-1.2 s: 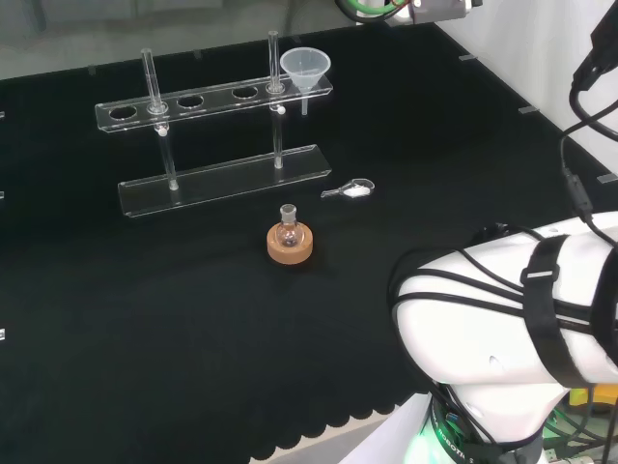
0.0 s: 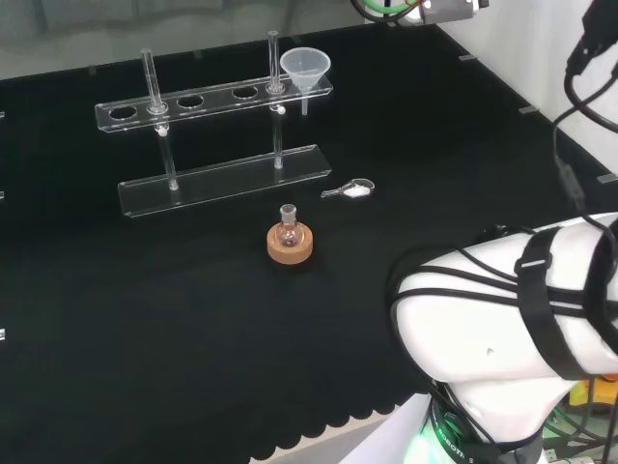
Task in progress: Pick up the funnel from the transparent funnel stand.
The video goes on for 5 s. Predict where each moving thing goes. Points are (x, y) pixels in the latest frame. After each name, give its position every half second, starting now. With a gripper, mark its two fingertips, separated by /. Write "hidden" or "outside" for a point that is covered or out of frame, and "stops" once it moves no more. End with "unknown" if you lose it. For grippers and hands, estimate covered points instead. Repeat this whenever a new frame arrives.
robot gripper: outside outside (292, 8)/(326, 4) (288, 35)/(323, 26) (285, 64)/(320, 49) (290, 77)/(320, 58) (296, 86)/(320, 63) (296, 89)/(319, 64) (295, 90)/(317, 66) (295, 91)/(312, 69) (297, 80)/(310, 61)

